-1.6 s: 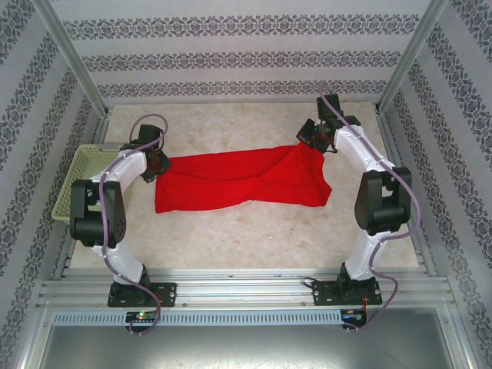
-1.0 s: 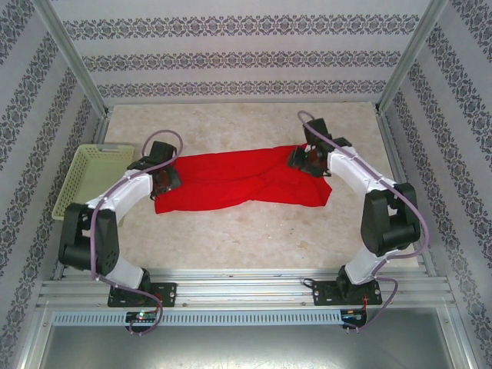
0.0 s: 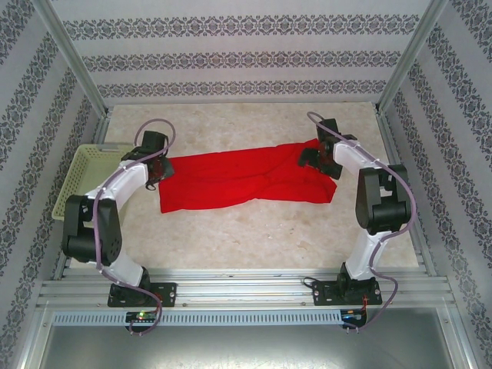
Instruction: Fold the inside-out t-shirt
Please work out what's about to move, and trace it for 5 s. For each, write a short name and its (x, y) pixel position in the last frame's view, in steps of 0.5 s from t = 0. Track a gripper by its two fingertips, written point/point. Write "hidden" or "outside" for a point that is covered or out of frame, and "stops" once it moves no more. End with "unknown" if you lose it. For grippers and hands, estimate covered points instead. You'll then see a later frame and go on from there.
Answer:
red t-shirt: (250, 176) (248, 176) (251, 177) (259, 181) (267, 185) (264, 188) (253, 191) (243, 194) (242, 194) (242, 194) (233, 199)
robot's left gripper: (155, 176)/(165, 171) (168, 188)/(181, 183) (167, 188)/(180, 182) (176, 195)/(188, 189) (185, 195)/(199, 189) (194, 202)/(202, 199) (200, 202)/(203, 201) (202, 202)/(204, 201) (203, 204)/(207, 203) (215, 177)/(224, 175) (250, 177)/(259, 176)
robot's right gripper: (305, 165)/(328, 174) (304, 166)/(327, 173) (293, 167)/(304, 169) (315, 174)/(315, 174) (332, 159)/(332, 158) (280, 160)/(281, 160) (251, 171)/(251, 171) (231, 179)/(232, 179) (219, 175)/(233, 172) (273, 163)/(287, 165) (268, 181)/(280, 185)

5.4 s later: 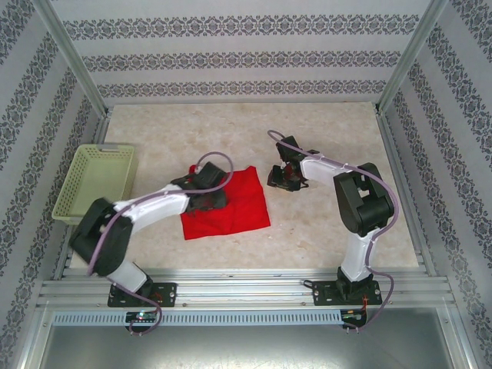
red t-shirt: (225, 204) (225, 204) (224, 204) (232, 198) (236, 198) (243, 198) (245, 198) stops
robot's left gripper: (215, 201)/(221, 200) (198, 192)/(206, 190) (215, 207)/(220, 207) (179, 223)/(179, 223) (219, 196)/(236, 199) (218, 204)/(218, 204) (176, 216)/(188, 213) (205, 208)/(215, 207) (206, 191)/(216, 190) (201, 170)/(219, 168) (201, 189)/(216, 184)
robot's right gripper: (273, 184)/(282, 186) (257, 184)/(270, 187) (254, 179)/(259, 180) (271, 177)/(271, 177) (276, 183)/(276, 183) (282, 187)/(282, 187) (288, 194)/(292, 196) (277, 170)/(288, 172) (284, 196)/(292, 198) (275, 183)/(294, 188) (261, 168)/(282, 170)

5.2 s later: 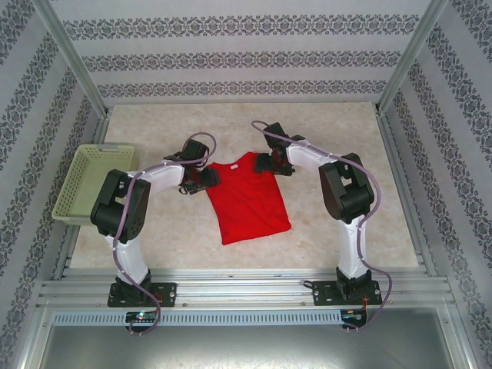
red t-shirt: (248, 199) (247, 200) (247, 205) (245, 204) (241, 194) (238, 183) (233, 193) (231, 182) (230, 177) (232, 173) (240, 159)
robot's left gripper: (203, 188)/(216, 183) (207, 186)/(215, 184) (214, 183)/(223, 181) (221, 185)/(221, 185) (209, 148)/(209, 148) (214, 159)/(214, 159) (210, 190)/(210, 190) (200, 181)/(200, 181) (196, 178)/(203, 175) (197, 177)/(210, 174) (212, 169)/(221, 167)
robot's right gripper: (259, 170)/(279, 172) (260, 171)/(271, 172) (254, 178)/(255, 179) (259, 183)/(259, 183) (266, 146)/(266, 146) (264, 147)/(264, 147) (259, 182)/(259, 183) (254, 166)/(254, 166) (254, 163)/(262, 164) (244, 167)/(260, 165) (254, 162)/(268, 163)

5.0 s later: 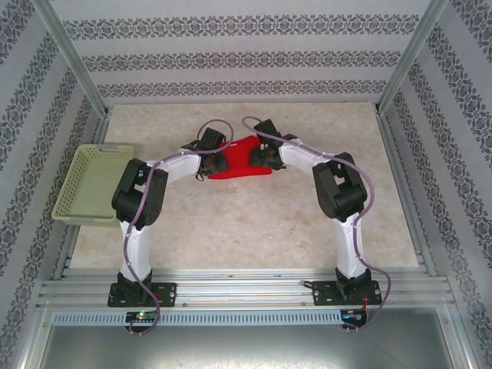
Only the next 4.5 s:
red t-shirt: (240, 159) (246, 148) (256, 146) (307, 137) (327, 136) (347, 135) stops
robot's left gripper: (213, 168)/(222, 166) (197, 148)/(216, 143) (163, 173)/(185, 164) (147, 173)/(172, 162) (144, 179)/(170, 169) (134, 183)/(161, 175) (136, 186)/(164, 184) (146, 177)/(173, 178) (140, 171)/(167, 169) (140, 174)/(167, 172)
robot's right gripper: (255, 161)/(269, 162) (257, 142)/(277, 142) (244, 151)/(263, 148) (304, 141)/(325, 140) (336, 137)/(358, 136) (319, 135)/(347, 132) (318, 177)/(346, 178) (321, 166)/(348, 169) stops

